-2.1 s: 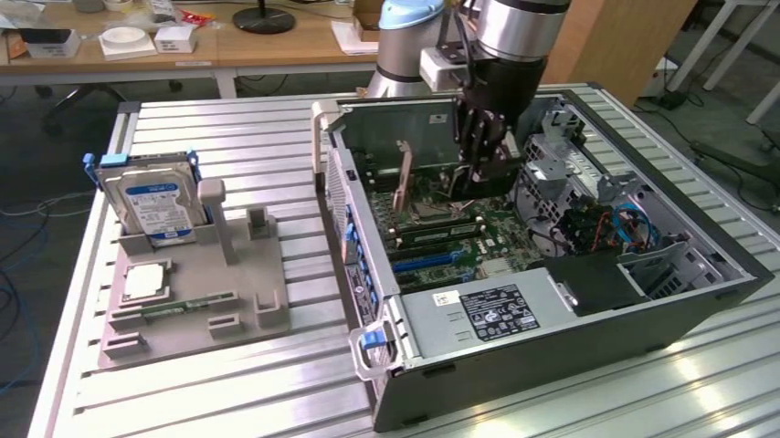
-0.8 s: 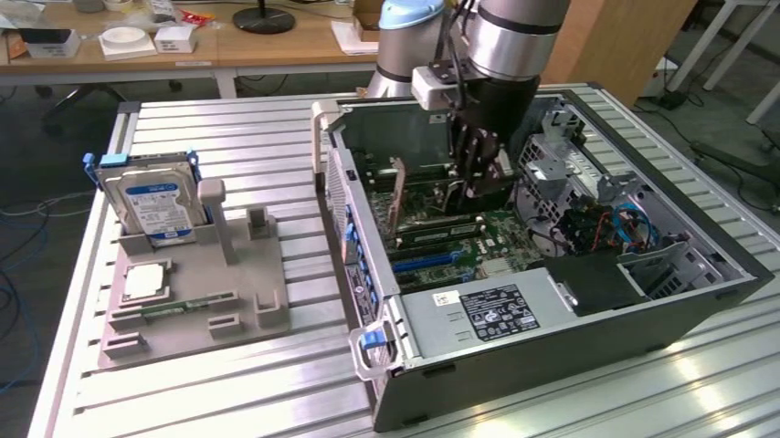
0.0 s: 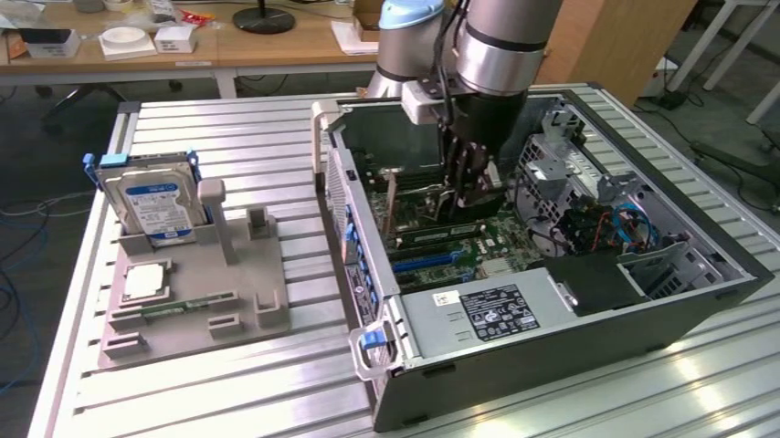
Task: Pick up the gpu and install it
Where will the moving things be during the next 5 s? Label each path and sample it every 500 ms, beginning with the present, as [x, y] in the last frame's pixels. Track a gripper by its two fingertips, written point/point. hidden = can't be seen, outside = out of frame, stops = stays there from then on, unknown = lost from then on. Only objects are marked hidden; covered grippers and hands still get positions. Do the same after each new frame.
graphics card with black heatsink: [446, 211] [446, 214] [446, 217] [445, 223] [441, 228] [441, 233] [441, 236] [439, 237] [437, 239] [434, 241] [432, 245]
gripper: [450, 207]/[455, 216] [451, 210]/[456, 219] [451, 213]/[456, 223] [448, 219]/[453, 228] [445, 223]/[450, 233] [446, 229]/[451, 239] [444, 232]/[449, 242] [442, 234]/[446, 244] [439, 235]/[443, 245] [437, 239]/[441, 248] [434, 241]/[438, 251]

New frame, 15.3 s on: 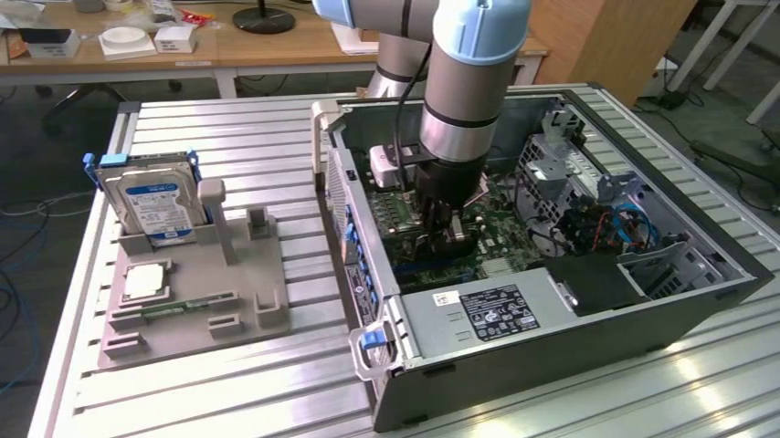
gripper: [427, 246]/[431, 256] [425, 247]/[429, 256] [425, 247]/[428, 256] [424, 248]/[428, 257] [424, 249]/[428, 258] [424, 248]/[428, 258] [424, 248]/[428, 258] [425, 240]/[430, 253] [427, 232]/[433, 246] [428, 228]/[434, 242] [431, 233]/[432, 235]

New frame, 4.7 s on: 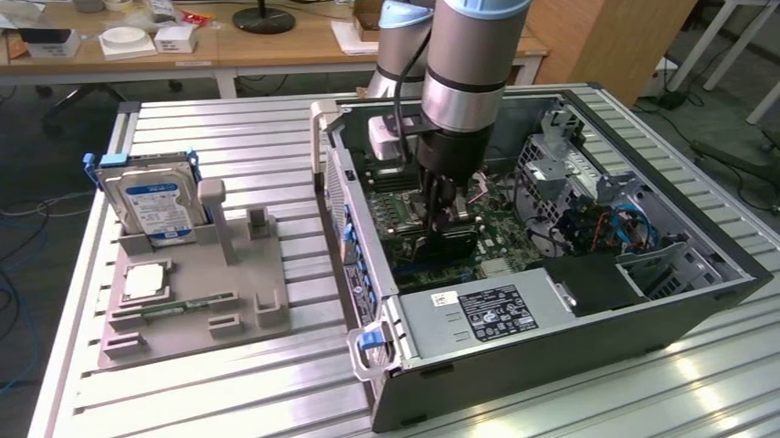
gripper: [429, 229]/[433, 239] [431, 234]/[431, 234] [431, 234]/[431, 234] [431, 234]/[431, 234] [431, 234]/[431, 234] [427, 235]/[427, 235] [421, 236]/[421, 236] [414, 236]/[414, 236] [406, 235]/[406, 235] [397, 234]/[397, 234] [388, 232]/[388, 232]

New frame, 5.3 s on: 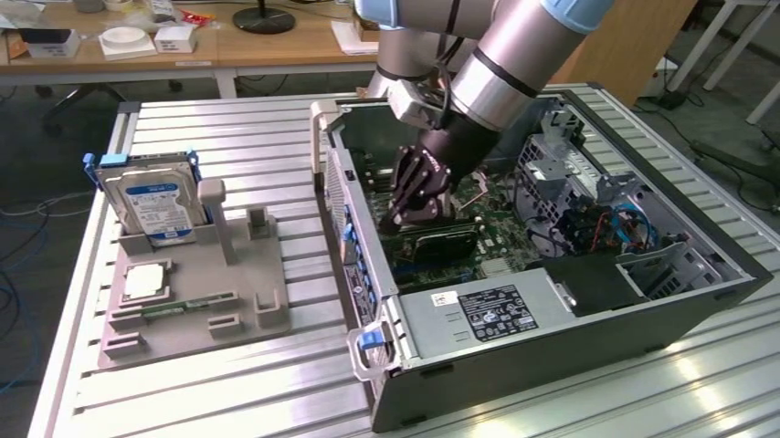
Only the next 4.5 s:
gripper: [385, 233]/[385, 233] [378, 232]/[378, 232] [376, 233]/[376, 233] [377, 236]/[377, 236] [385, 233]/[385, 233] [381, 228]/[381, 228] [378, 221]/[378, 221] [377, 221]/[377, 221] [372, 222]/[372, 222] [371, 223]/[371, 223]

